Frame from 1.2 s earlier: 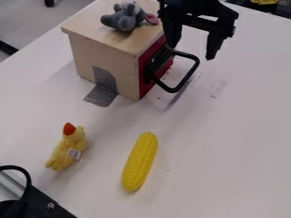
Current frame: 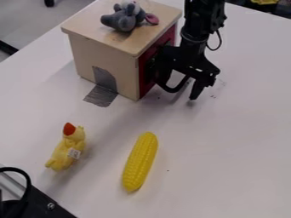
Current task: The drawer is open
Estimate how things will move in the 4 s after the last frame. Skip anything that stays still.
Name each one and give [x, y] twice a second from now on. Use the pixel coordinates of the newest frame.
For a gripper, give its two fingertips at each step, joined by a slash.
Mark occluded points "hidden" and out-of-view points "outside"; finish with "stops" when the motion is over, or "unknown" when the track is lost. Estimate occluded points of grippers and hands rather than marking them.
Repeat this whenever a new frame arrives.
wooden drawer with red front: [135, 57] [144, 60] [153, 63] [167, 67] [173, 70] [176, 72] [177, 72] [178, 72] [182, 72]
black robot gripper: [161, 85]/[193, 99] [179, 90]/[201, 101] [196, 96]/[208, 103] [213, 104]/[222, 109] [218, 109]/[227, 115] [220, 112]/[229, 117] [222, 111]/[231, 117] [224, 109]/[234, 115] [230, 85]/[250, 95]

